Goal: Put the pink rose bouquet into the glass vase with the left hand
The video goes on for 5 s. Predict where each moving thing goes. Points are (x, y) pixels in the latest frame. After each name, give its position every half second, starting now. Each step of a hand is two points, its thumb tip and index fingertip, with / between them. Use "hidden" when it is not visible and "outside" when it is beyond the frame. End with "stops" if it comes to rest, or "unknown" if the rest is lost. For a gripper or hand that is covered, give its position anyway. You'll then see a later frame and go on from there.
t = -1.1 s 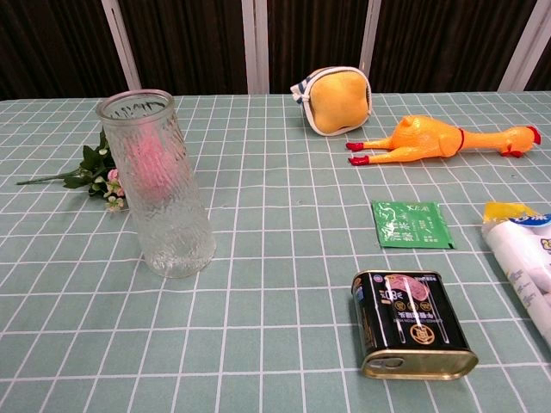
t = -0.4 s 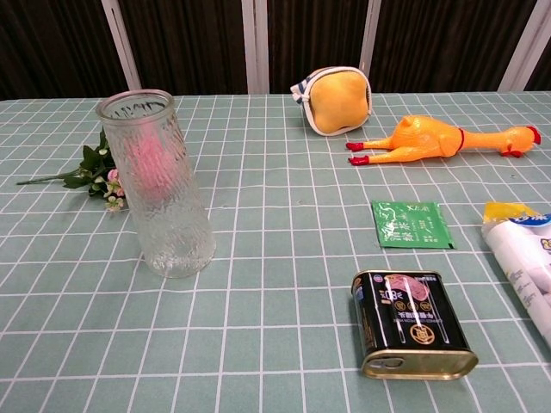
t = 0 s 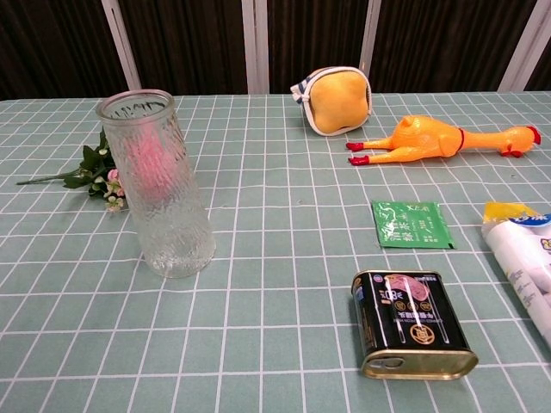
pink rose bouquet: (117, 169) (117, 169) (117, 169) (117, 169) (118, 169) (115, 172) (107, 171) (93, 169) (97, 115) (100, 41) (127, 3)
left robot hand: outside outside outside (28, 169)/(65, 104) (85, 177)/(118, 121) (105, 198)/(127, 154) (104, 198)/(117, 166) (90, 188)/(103, 166) (88, 130)/(104, 107) (88, 82)/(105, 55) outside

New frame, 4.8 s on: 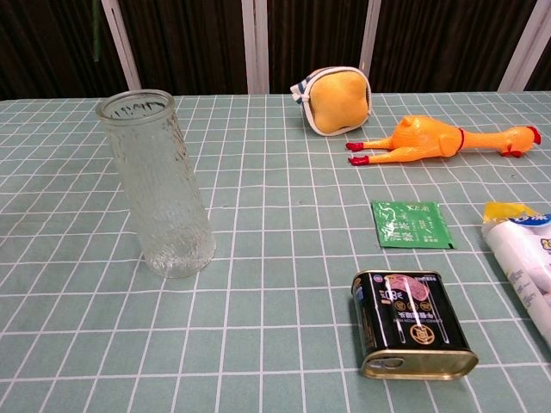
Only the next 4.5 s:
pink rose bouquet: (96, 4) (174, 2) (195, 2) (156, 3) (92, 4) (109, 7) (115, 26) (126, 53) (132, 69) (131, 71)
left robot hand: outside outside outside outside outside outside outside (83, 8)/(96, 1) (64, 9)/(80, 0) outside

